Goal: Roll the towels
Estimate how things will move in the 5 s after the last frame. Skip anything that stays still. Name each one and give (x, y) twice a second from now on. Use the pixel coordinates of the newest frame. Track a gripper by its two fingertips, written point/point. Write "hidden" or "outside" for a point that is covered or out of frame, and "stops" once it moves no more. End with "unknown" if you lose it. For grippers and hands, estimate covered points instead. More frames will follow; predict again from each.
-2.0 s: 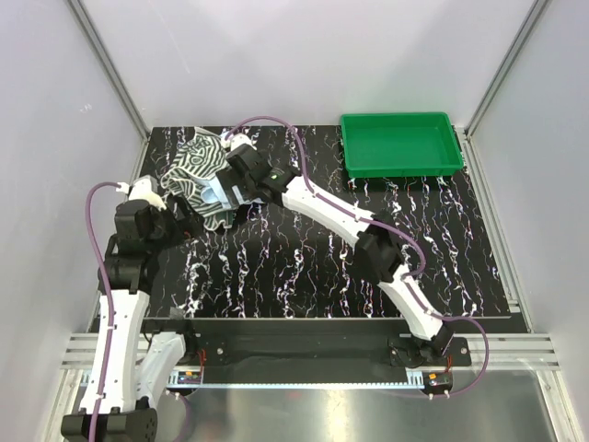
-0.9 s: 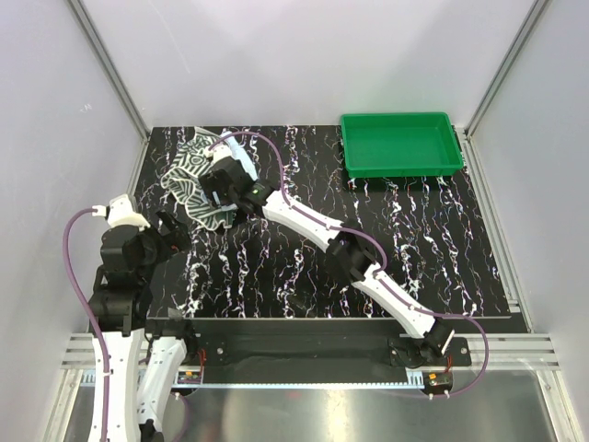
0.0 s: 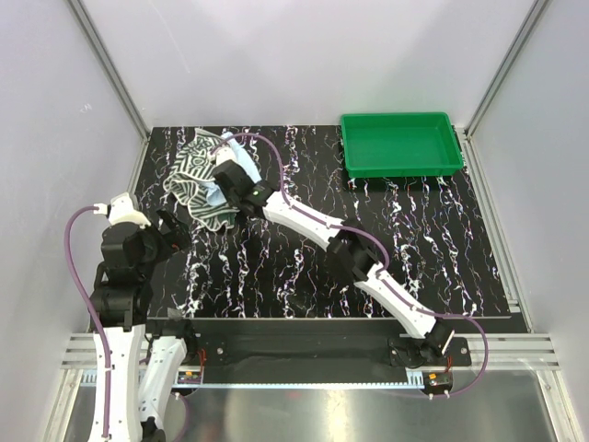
light blue towel: (233, 172) (232, 177) (344, 209) (353, 240) (363, 258) (374, 276) (380, 285) (380, 285) (379, 285) (346, 254) (304, 225)
green and white striped towel: (202, 180) (211, 201) (219, 193) (216, 188) (205, 175) (195, 162) (190, 156) stops
robot's left gripper: (153, 239)/(185, 224) (154, 238)/(186, 224) (186, 237)/(216, 225) (215, 217)/(239, 206) (174, 163)/(196, 147) (265, 192)/(293, 194) (330, 250)/(353, 271) (310, 269)/(333, 284) (324, 274)/(330, 279) (334, 232)/(334, 232) (306, 197)/(306, 197)
robot's right gripper: (233, 192)/(234, 192) (235, 129)/(236, 128) (351, 130)/(352, 130) (361, 188)/(362, 187) (374, 220)/(375, 220) (383, 252)/(417, 258) (404, 226)/(433, 242) (396, 232)/(428, 244) (392, 236)/(425, 247) (390, 238)/(424, 245) (344, 240)/(375, 239)

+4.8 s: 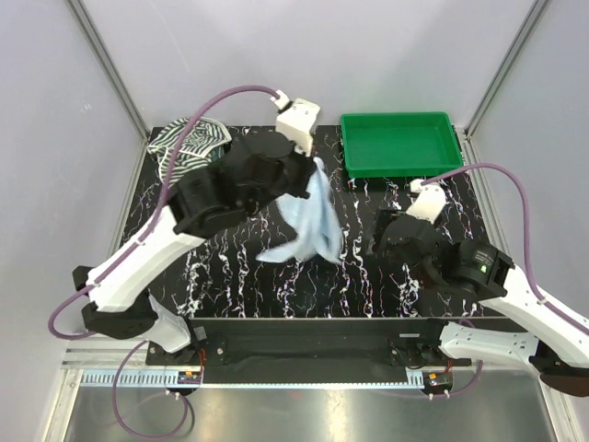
light blue towel: (307, 219) (300, 232) (299, 246) (304, 259) (305, 262) (305, 262) (305, 262) (308, 261) (311, 259) (320, 257) (341, 253)
robot's left gripper: (317, 167)/(317, 167) (300, 213)/(300, 213) (269, 194)/(288, 198) (254, 227)/(278, 231) (242, 248)/(267, 252) (252, 269)/(276, 277) (273, 296)/(295, 310) (286, 309)/(308, 324) (302, 309)/(318, 321) (304, 309)/(304, 309) (235, 216)/(235, 216)
robot's right gripper: (369, 232)/(401, 235) (322, 242)/(351, 238) (321, 239)/(349, 235) (338, 274)/(360, 271) (327, 288)/(346, 286) (332, 283)/(343, 283) (344, 283)/(344, 283) (360, 278)/(360, 278) (362, 273)/(362, 273) (372, 268)/(372, 268) (426, 210)/(426, 210)

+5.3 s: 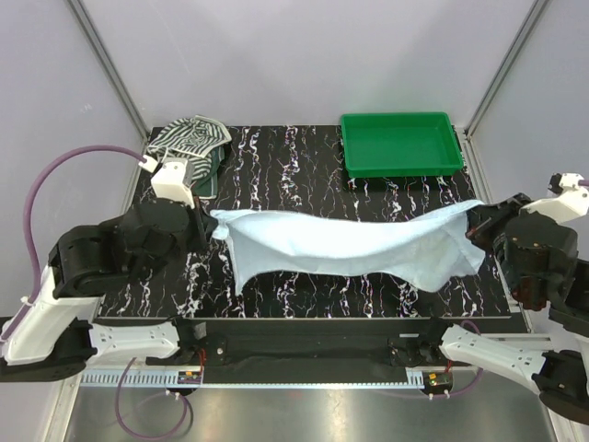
light blue towel: (353, 246) (331, 250) (319, 242) (325, 235) (325, 235) (325, 234) (326, 233) (325, 234) (325, 236) (328, 237) (330, 239)
robot's left gripper: (215, 220)/(215, 220) (215, 232)/(215, 232) (223, 207)/(223, 207) (203, 202)/(225, 196) (215, 234)/(241, 227) (224, 260)/(245, 251) (236, 250)/(236, 250) (222, 249)/(222, 249) (220, 255)/(220, 255) (221, 257)/(221, 257) (222, 264)/(222, 264)
robot's right gripper: (469, 205)/(469, 205) (425, 209)/(425, 209) (397, 200)/(397, 200) (406, 178)/(431, 187) (384, 197)/(408, 204) (379, 203)/(400, 208) (385, 205)/(394, 207) (387, 208)/(394, 209) (397, 206)/(397, 206) (435, 199)/(460, 206) (423, 197)/(450, 213)

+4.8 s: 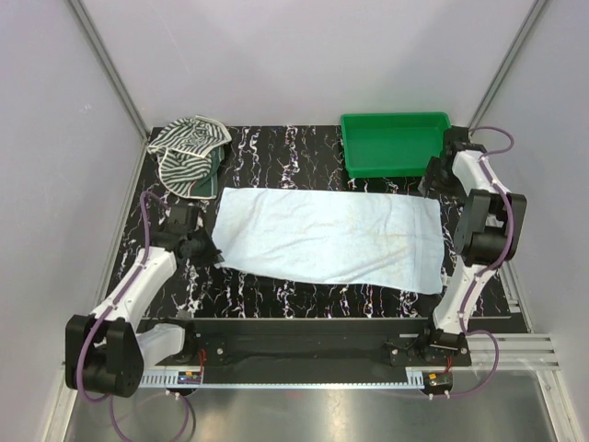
robot's left gripper: (221, 259)/(221, 259) (226, 265)/(226, 265) (233, 258)/(233, 258) (234, 256)/(234, 256) (234, 255)/(234, 255) (234, 253)/(234, 253) (235, 251)/(235, 251) (234, 252)/(234, 252) (231, 253)/(231, 253) (223, 255)/(223, 255) (229, 227)/(229, 227)
robot's right gripper: (428, 196)/(456, 206) (424, 232)/(446, 254) (434, 257)/(445, 277) (428, 264)/(440, 286) (429, 231)/(449, 254) (422, 263)/(436, 287) (431, 280)/(437, 298) (432, 284)/(434, 289) (433, 275)/(433, 275) (446, 252)/(446, 252) (438, 227)/(438, 227)

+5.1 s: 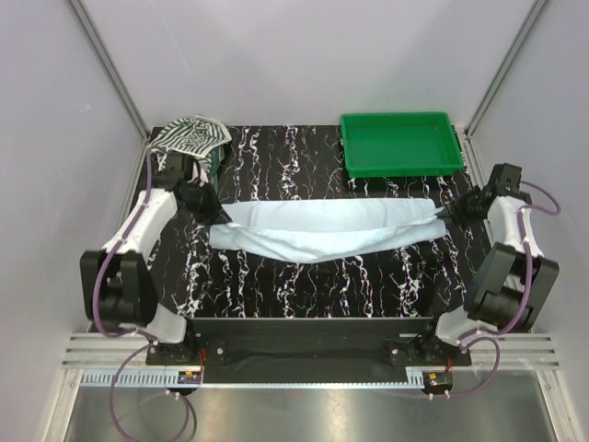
light blue towel: (326, 228) (326, 225) (327, 220) (328, 219) (329, 218) (329, 218) (330, 216) (332, 214) (335, 200) (313, 216) (313, 234)
robot's left gripper: (230, 221)/(230, 221) (232, 204)/(232, 204) (231, 198)/(233, 198) (200, 207)/(227, 194) (208, 246)/(232, 230) (214, 245)/(235, 228) (223, 233)/(229, 227) (217, 217)/(217, 217) (201, 184)/(201, 183) (202, 208)/(202, 208) (207, 256)/(207, 256)
robot's right gripper: (437, 216)/(437, 216) (430, 207)/(430, 207) (424, 199)/(430, 211) (443, 162)/(458, 188) (433, 199)/(449, 222) (430, 222)/(445, 239) (440, 228)/(440, 228) (449, 215)/(449, 215) (461, 179)/(461, 179) (433, 221)/(433, 221) (419, 254)/(419, 254)

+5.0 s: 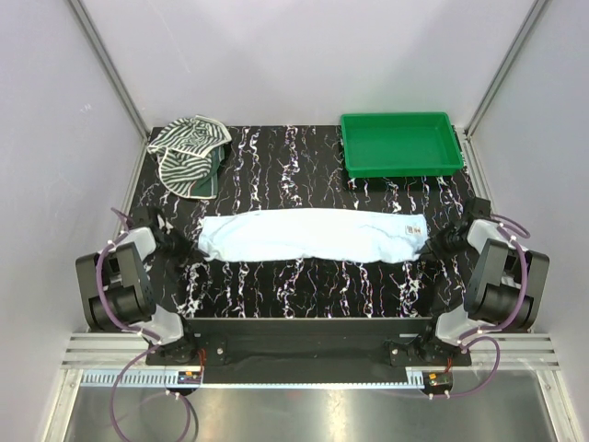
light blue towel: (313, 236) (312, 236) (310, 236) (310, 236) (310, 236) (310, 236) (310, 236) (310, 237) (305, 237) (297, 232) (269, 234)
robot's left gripper: (206, 255)/(206, 255) (186, 248)/(194, 238) (187, 215)/(214, 199) (337, 199)/(369, 211) (413, 242)/(436, 266) (422, 251)/(441, 275) (419, 241)/(433, 260) (421, 251)/(424, 255) (405, 249)/(405, 249) (385, 188)/(386, 188) (268, 194)/(268, 194)
robot's right gripper: (419, 254)/(419, 254) (426, 250)/(433, 260) (436, 223)/(453, 249) (467, 177)/(482, 207) (488, 169)/(506, 202) (475, 178)/(492, 209) (470, 177)/(486, 208) (468, 172)/(483, 202) (466, 174)/(480, 204) (465, 167)/(480, 196) (459, 166)/(473, 194)

